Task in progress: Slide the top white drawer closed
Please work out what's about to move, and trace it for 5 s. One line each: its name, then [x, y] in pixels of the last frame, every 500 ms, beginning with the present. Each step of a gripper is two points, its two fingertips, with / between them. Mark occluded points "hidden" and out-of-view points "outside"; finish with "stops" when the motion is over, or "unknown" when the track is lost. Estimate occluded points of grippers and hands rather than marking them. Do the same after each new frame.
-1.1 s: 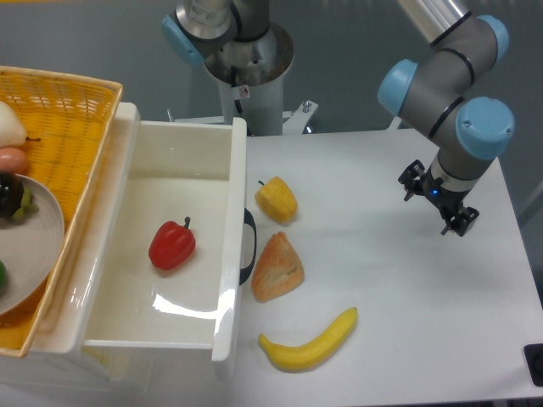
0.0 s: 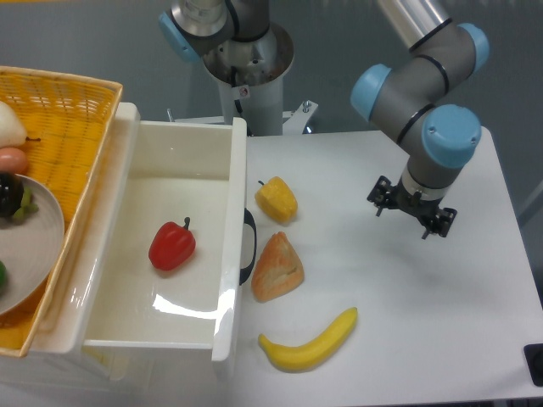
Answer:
top white drawer: [163, 242] [163, 242] [163, 242] [163, 242] [163, 242] [163, 242] [163, 242] [163, 242] [160, 242] [151, 241] [141, 241]
red bell pepper: [172, 245] [172, 245] [172, 245] [172, 245] [172, 245] [172, 245] [172, 245] [172, 245] [169, 245] [160, 244] [149, 243]
gripper: [423, 234]/[381, 212] [380, 238]/[335, 233] [341, 245]/[319, 243] [310, 238]/[307, 238] [295, 244]/[294, 244] [275, 241]/[274, 241] [268, 245]/[267, 245] [264, 242]/[263, 242] [255, 242]/[254, 242] [244, 238]/[243, 237] [230, 235]/[229, 234]

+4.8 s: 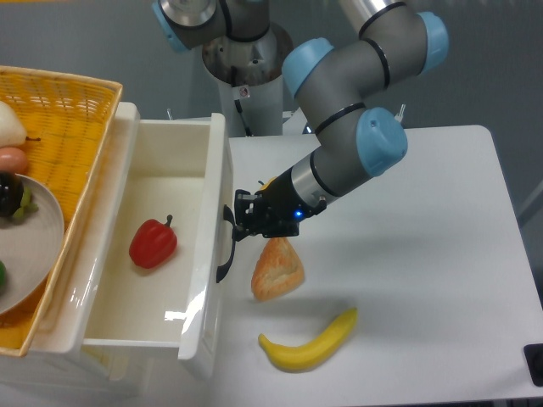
top white drawer: [145, 241] [135, 241] [122, 240] [110, 240] [99, 240] [86, 241] [72, 242] [65, 242] stops
red bell pepper: [154, 243] [143, 242] [131, 242] [119, 242] [109, 242] hidden hidden hidden hidden hidden hidden
gripper: [236, 236]/[235, 235] [224, 235]/[223, 234] [215, 234]/[213, 233] [201, 234]/[199, 233] [189, 232]/[186, 231] [175, 232]/[172, 231] [160, 236]/[157, 234] [152, 235]/[149, 233] [206, 253]/[164, 233] [308, 251]/[261, 239] [394, 261]/[346, 245]

